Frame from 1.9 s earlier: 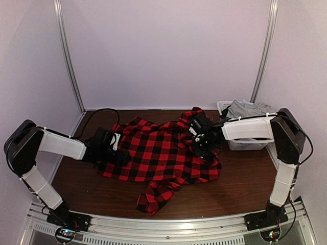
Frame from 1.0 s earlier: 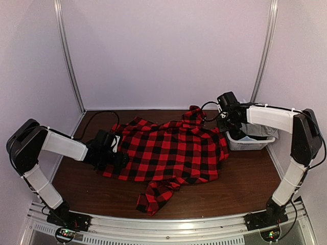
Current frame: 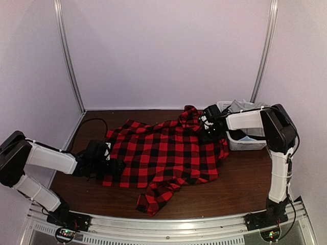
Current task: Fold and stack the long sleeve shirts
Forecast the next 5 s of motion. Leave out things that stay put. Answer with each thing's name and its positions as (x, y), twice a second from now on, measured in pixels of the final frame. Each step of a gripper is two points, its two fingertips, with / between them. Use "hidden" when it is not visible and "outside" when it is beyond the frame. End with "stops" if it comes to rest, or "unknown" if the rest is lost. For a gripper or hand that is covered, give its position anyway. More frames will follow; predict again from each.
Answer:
robot's left gripper: (110, 165)/(125, 166) (109, 165)/(125, 165) (110, 161)/(126, 162) (111, 160)/(127, 161) (111, 160)/(127, 162) (111, 160)/(128, 162) (117, 148)/(134, 150) (120, 152)/(136, 155) (120, 159)/(136, 163) stops
robot's right gripper: (202, 139)/(209, 137) (207, 133)/(214, 133) (192, 122)/(199, 122) (184, 123)/(191, 123) (190, 118)/(197, 118) (196, 104)/(206, 104) (199, 128)/(212, 125) (212, 168)/(226, 167) (208, 171)/(216, 172) (219, 161)/(219, 161) (215, 136)/(225, 135)

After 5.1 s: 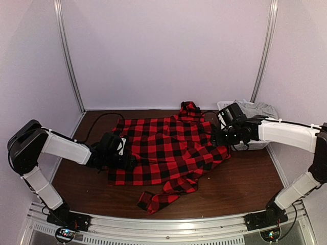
red and black plaid shirt: (167, 153) (167, 153) (167, 154) (167, 153) (167, 152) (167, 152) (168, 152) (170, 151) (172, 149) stops
robot's left gripper: (121, 159)/(137, 163) (117, 155)/(134, 159) (116, 154)/(132, 158) (122, 172)/(137, 182) (129, 182)/(140, 194) (135, 185)/(141, 192) (139, 189)/(139, 189) (134, 165)/(134, 165) (127, 143)/(127, 143) (129, 137)/(129, 137) (127, 137)/(127, 137)
robot's right gripper: (210, 140)/(225, 139) (191, 183)/(207, 179) (194, 184)/(195, 184) (206, 161)/(206, 161) (214, 157)/(214, 157) (214, 156)/(214, 155) (213, 156)/(214, 155) (200, 162)/(212, 156) (178, 188)/(194, 178) (165, 207)/(179, 197) (184, 196)/(184, 195)

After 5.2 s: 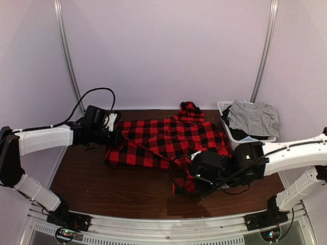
red and black plaid shirt: (173, 146) (172, 145) (170, 143) (169, 142) (169, 142) (169, 142) (169, 142) (169, 145) (168, 152) (168, 155) (168, 155)
robot's left gripper: (123, 139)/(124, 139) (120, 141)/(120, 141) (119, 145)/(120, 145) (120, 149)/(120, 149) (112, 144)/(119, 146) (115, 140)/(127, 143) (126, 163)/(137, 166) (118, 167)/(130, 169) (112, 178)/(124, 180) (111, 167)/(124, 169) (119, 152)/(132, 154)
robot's right gripper: (198, 182)/(199, 181) (229, 122)/(229, 122) (212, 98)/(213, 98) (194, 98)/(196, 97) (197, 108)/(206, 102) (203, 139)/(214, 135) (205, 154)/(215, 150) (207, 168)/(217, 165) (208, 185)/(219, 182) (207, 161)/(222, 158) (193, 151)/(204, 148)

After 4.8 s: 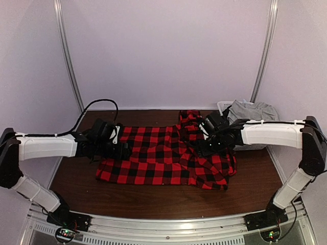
robot's left gripper: (119, 151)/(131, 152) (120, 158)/(132, 160) (119, 159)/(131, 161) (121, 153)/(134, 155) (122, 144)/(138, 146) (135, 132)/(148, 137) (156, 123)/(164, 130) (163, 130)/(163, 130) (146, 116)/(146, 116) (124, 152)/(124, 152) (117, 163)/(119, 163)
robot's right gripper: (197, 151)/(210, 147) (200, 151)/(205, 149) (215, 149)/(221, 147) (192, 127)/(205, 124) (189, 131)/(195, 129) (182, 119)/(182, 119) (169, 124)/(169, 124) (169, 129)/(172, 128) (185, 134)/(196, 131) (192, 150)/(203, 147) (193, 158)/(204, 155)

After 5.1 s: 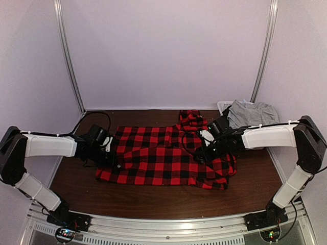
red and black plaid shirt: (168, 156) (168, 156) (168, 157) (170, 163) stops
robot's left gripper: (116, 163)/(118, 163) (107, 154)/(118, 155) (120, 165)/(130, 166) (126, 181)/(134, 183) (117, 182)/(127, 182) (112, 175)/(125, 176) (123, 154)/(137, 156) (126, 152)/(140, 155) (136, 144)/(152, 149) (156, 132)/(169, 138) (169, 132)/(178, 137)
robot's right gripper: (194, 159)/(205, 155) (198, 165)/(210, 160) (203, 174)/(215, 170) (207, 184)/(221, 181) (207, 145)/(222, 143) (200, 126)/(212, 125) (203, 132)/(213, 131) (206, 131)/(206, 131) (206, 111)/(206, 111) (188, 121)/(188, 121) (187, 119)/(188, 120)

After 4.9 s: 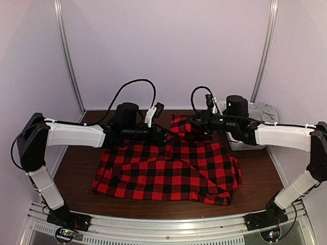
red and black plaid shirt: (169, 165) (170, 165) (171, 163) (172, 163) (172, 163) (173, 163) (173, 164) (174, 167) (174, 171) (172, 171) (170, 173)
robot's left gripper: (166, 131)/(177, 137) (163, 131)/(172, 136) (133, 123)/(145, 130) (137, 128)/(144, 140) (139, 131)/(142, 141) (137, 135)/(137, 136) (131, 135)/(131, 135) (129, 145)/(129, 145) (127, 156)/(129, 159) (126, 156)/(132, 164) (152, 133)/(162, 148)
robot's right gripper: (187, 119)/(187, 119) (197, 120)/(198, 120) (221, 111)/(221, 111) (232, 110)/(233, 110) (238, 112)/(238, 112) (241, 111)/(241, 111) (246, 111)/(246, 111) (258, 119)/(258, 119) (254, 140)/(254, 140) (243, 140)/(244, 140) (212, 145)/(212, 146)

